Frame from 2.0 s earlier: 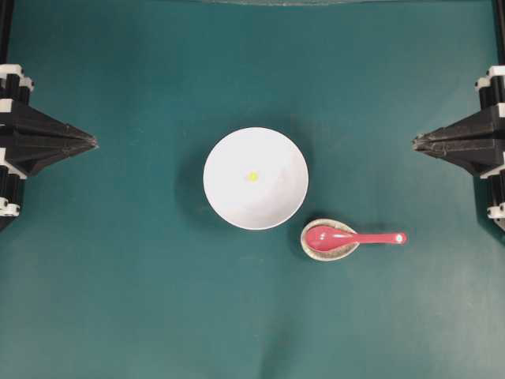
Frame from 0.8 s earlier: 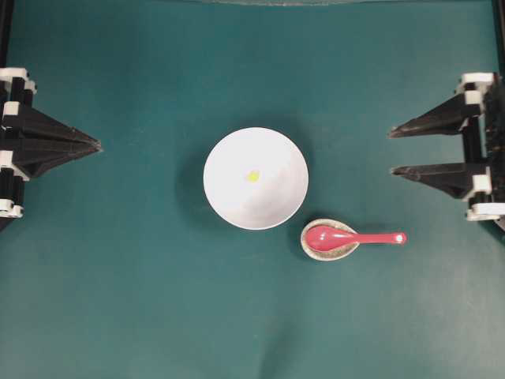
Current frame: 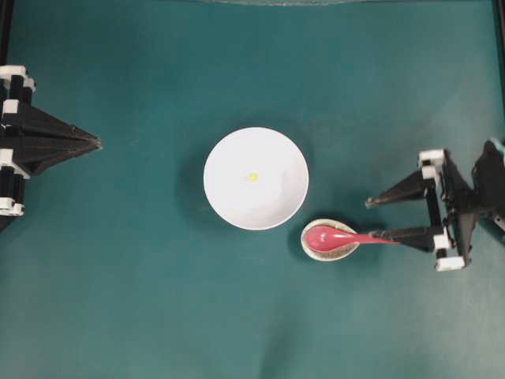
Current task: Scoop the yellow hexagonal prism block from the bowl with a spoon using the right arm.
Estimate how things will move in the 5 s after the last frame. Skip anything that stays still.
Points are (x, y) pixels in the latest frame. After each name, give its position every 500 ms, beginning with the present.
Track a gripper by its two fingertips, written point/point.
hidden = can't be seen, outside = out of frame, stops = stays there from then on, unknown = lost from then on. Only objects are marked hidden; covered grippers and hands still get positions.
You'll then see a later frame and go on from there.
red spoon: (350, 238) (350, 238) (350, 238) (350, 238) (352, 238) (354, 238) (356, 231) (359, 192) (357, 161) (329, 163) (307, 170)
left gripper: (100, 141)/(100, 146) (100, 137)/(100, 142) (101, 137)/(101, 142) (101, 137)/(101, 142) (101, 138)/(101, 142) (102, 138)/(102, 143) (102, 138)/(102, 143) (102, 139)/(102, 144) (102, 139)/(102, 143) (102, 133)/(102, 138) (102, 131)/(102, 136)
right gripper: (366, 203)/(369, 235) (356, 229)/(358, 258) (357, 229)/(359, 255) (358, 229)/(361, 253) (361, 230)/(363, 250) (363, 230)/(365, 247) (366, 223)/(368, 238) (370, 182)/(372, 197) (368, 149)/(369, 165) (339, 152)/(341, 166) (314, 161)/(317, 173)

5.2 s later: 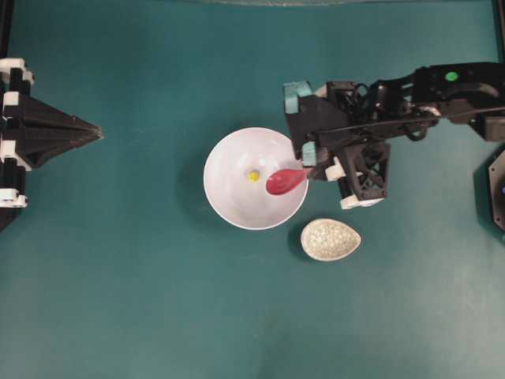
red spoon: (298, 174) (295, 171) (286, 164) (278, 164) (257, 154) (259, 148) (276, 151) (293, 158) (310, 166) (330, 194) (351, 239)
yellow hexagonal block: (252, 177) (252, 177) (249, 178) (243, 181) (242, 185) stops
left gripper: (102, 131)/(102, 136) (102, 130)/(102, 135) (101, 127)/(101, 132) (101, 126)/(101, 131) (101, 123)/(101, 128) stops
right gripper: (305, 166)/(309, 177) (299, 163)/(302, 175) (289, 157)/(293, 169) (280, 157)/(283, 169) (258, 148)/(261, 159) (260, 141)/(263, 152) (279, 143)/(282, 155) (297, 150)/(300, 162) (315, 157)/(318, 169) (335, 185)/(338, 197) (358, 230)/(360, 243)

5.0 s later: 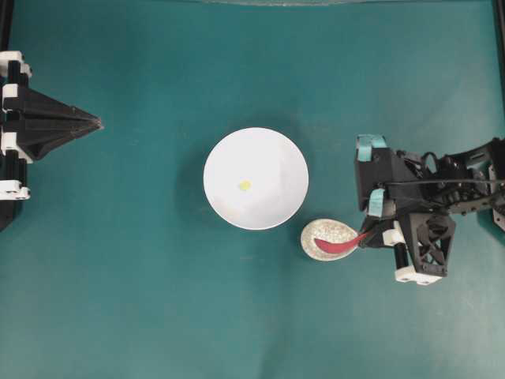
right gripper: (359, 232)/(361, 245) (361, 230)/(363, 242) (358, 232)/(360, 246) (360, 227)/(362, 250) (359, 227)/(362, 251) (357, 227)/(361, 252) (358, 226)/(362, 253) (367, 224)/(370, 252) (364, 228)/(367, 256) stops

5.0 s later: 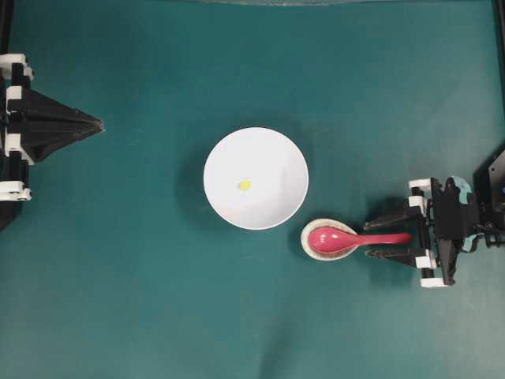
red spoon: (355, 240) (355, 240) (355, 240) (355, 240) (355, 240) (350, 222) (340, 196) (332, 175) (313, 180) (295, 182) (282, 181)
right gripper: (364, 227)/(365, 253) (363, 229)/(365, 251) (363, 230)/(364, 250) (363, 232)/(364, 248) (363, 231)/(364, 247) (358, 214)/(360, 230) (349, 186)/(350, 203) (340, 164)/(341, 181) (321, 168)/(321, 185) (301, 171)/(303, 186) (288, 171)/(290, 185)

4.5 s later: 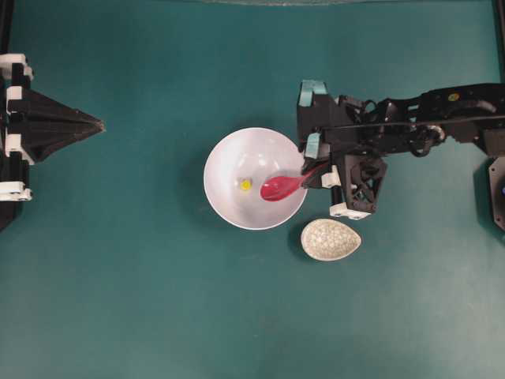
red spoon: (295, 182) (281, 181) (268, 179) (261, 174) (257, 171) (256, 166) (257, 163) (259, 160) (269, 157) (283, 155) (288, 150)
yellow hexagonal block: (245, 186) (241, 181) (237, 176) (231, 169) (227, 165) (225, 164) (225, 165) (224, 161) (233, 156) (248, 154) (251, 148)
right gripper: (301, 171)/(302, 186) (288, 171)/(289, 185) (276, 170)/(277, 184) (269, 165)/(269, 178) (264, 163)/(265, 176) (263, 158)/(263, 171) (264, 155)/(264, 169) (267, 152)/(267, 166) (279, 149)/(279, 164) (294, 148)/(294, 163) (299, 143)/(299, 159)

